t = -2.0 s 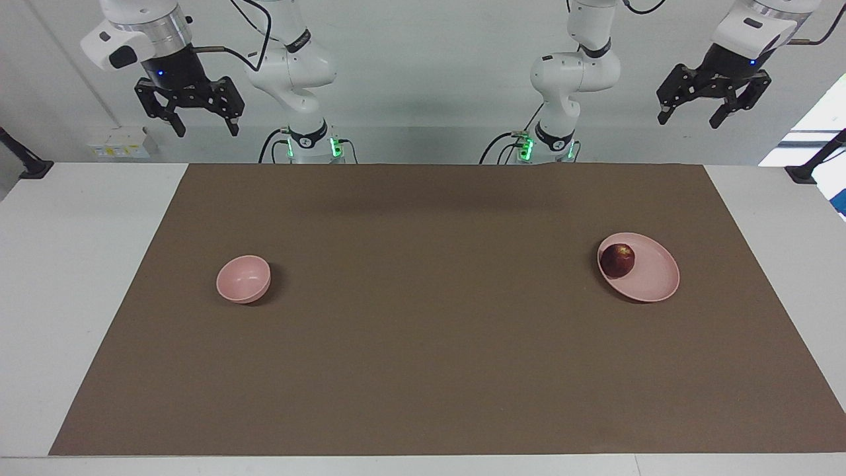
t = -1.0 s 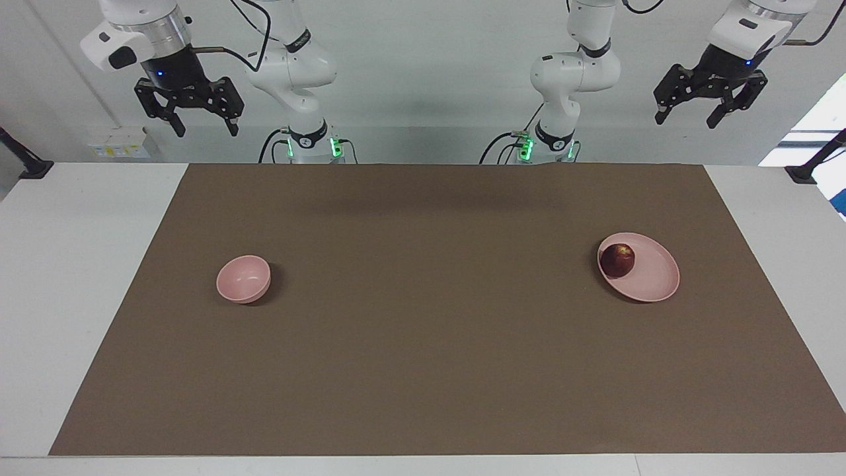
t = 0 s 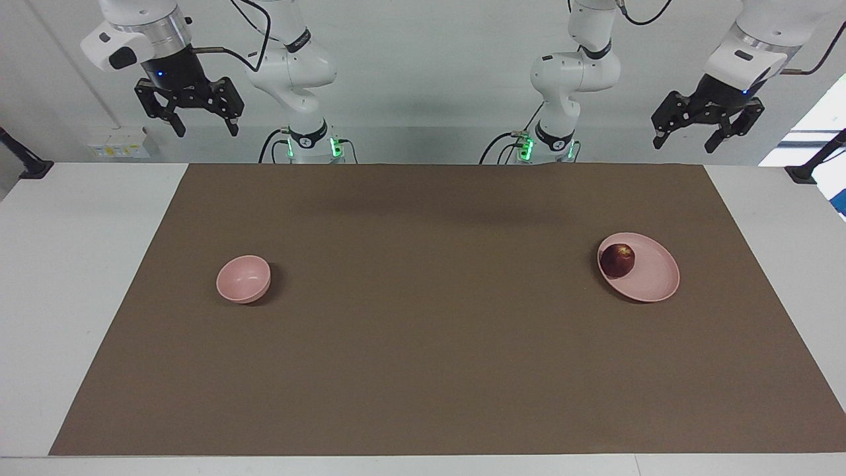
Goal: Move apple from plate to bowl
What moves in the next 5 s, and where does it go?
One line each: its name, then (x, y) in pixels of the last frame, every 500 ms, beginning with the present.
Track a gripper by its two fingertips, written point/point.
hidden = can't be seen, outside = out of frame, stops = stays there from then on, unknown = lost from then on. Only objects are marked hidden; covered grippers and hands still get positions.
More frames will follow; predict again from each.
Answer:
dark red apple: (617, 260) (617, 260) (617, 260) (617, 260) (617, 260) (620, 260) (620, 254) (592, 246) (543, 235) (493, 219) (455, 214)
robot's left gripper: (659, 144)/(707, 148) (660, 198)/(708, 202) (635, 235)/(677, 239) (610, 254)/(647, 257) (608, 260)/(637, 262) (611, 261)/(635, 262) (621, 256)/(646, 257) (591, 243)/(613, 247) (544, 233)/(559, 240) (500, 213)/(511, 224) (440, 209)/(453, 220)
robot's right gripper: (184, 133)/(233, 132) (185, 132)/(234, 131) (185, 132)/(234, 131) (185, 132)/(234, 131) (185, 132)/(234, 131) (185, 132)/(234, 131) (187, 133)/(235, 132) (216, 133)/(259, 130) (265, 143)/(299, 143) (304, 155)/(328, 163) (353, 168)/(369, 186)

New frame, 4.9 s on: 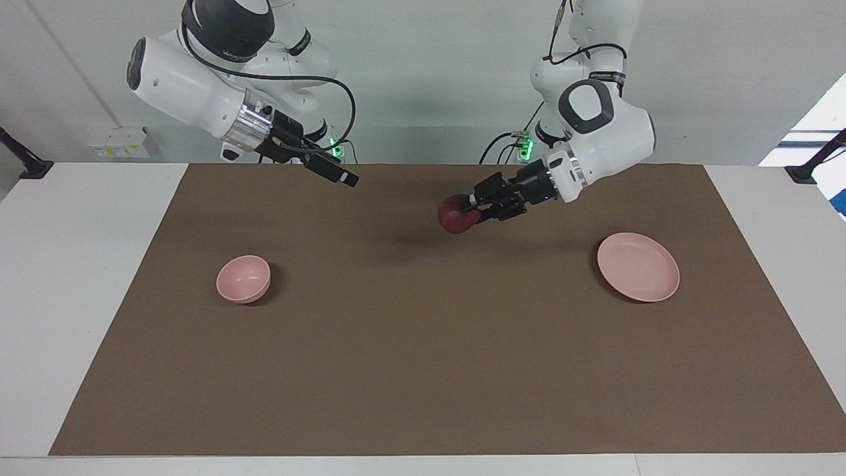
dark red apple: (457, 214) (448, 214) (419, 206) (400, 200) (400, 200) (400, 200) (399, 198) (390, 197) (368, 201) (291, 223) (252, 245)
robot's left gripper: (452, 210)/(464, 221) (414, 203)/(428, 214) (407, 197)/(420, 210) (400, 193)/(414, 205) (399, 192)/(412, 204) (400, 193)/(413, 205) (398, 191)/(411, 203) (401, 185)/(419, 204) (425, 206)/(447, 223) (466, 227)/(491, 240) (541, 237)/(577, 244)
robot's right gripper: (344, 167)/(360, 183) (377, 182)/(392, 204) (375, 185)/(391, 208) (385, 192)/(400, 215) (386, 192)/(402, 215) (392, 194)/(405, 213) (389, 192)/(402, 211) (380, 193)/(393, 211) (340, 203)/(358, 216) (279, 223)/(306, 228) (230, 253)/(261, 253)

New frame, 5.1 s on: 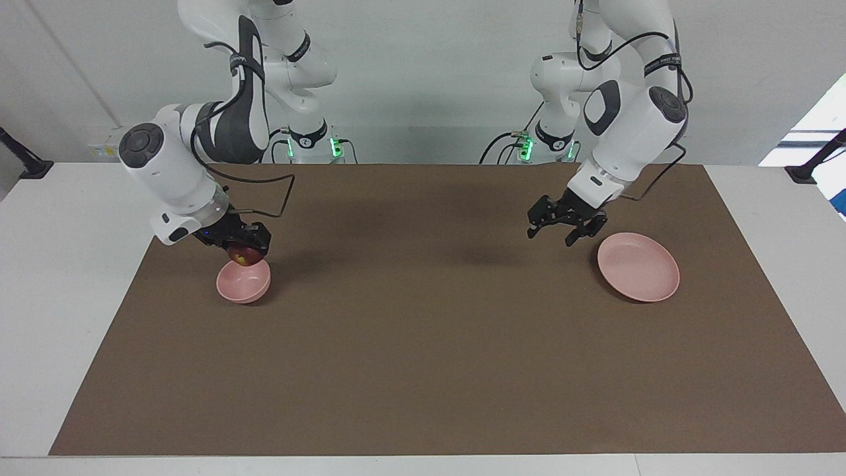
dark red apple: (247, 249) (235, 262) (236, 274) (237, 281) (239, 282) (240, 283) (242, 282) stops
robot's left gripper: (560, 236)/(599, 241) (619, 183)/(666, 185) (649, 149)/(696, 150) (658, 141)/(706, 143) (665, 139)/(713, 140) (666, 138)/(714, 138) (669, 141)/(716, 141) stops
robot's right gripper: (225, 257)/(255, 257) (223, 269)/(253, 270) (221, 278)/(252, 278) (225, 282)/(255, 282) (227, 286)/(257, 287) (231, 281)/(260, 282) (230, 281)/(259, 282) (231, 280)/(260, 281) (227, 279)/(262, 280) (218, 271)/(255, 271) (206, 224)/(248, 225)

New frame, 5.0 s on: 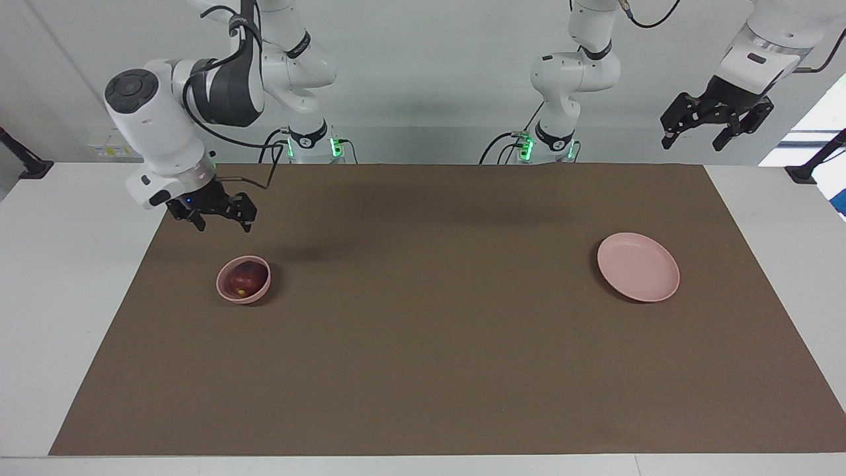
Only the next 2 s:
robot's right gripper: (204, 228)/(246, 229) (191, 170)/(237, 172) (177, 130)/(225, 132) stops

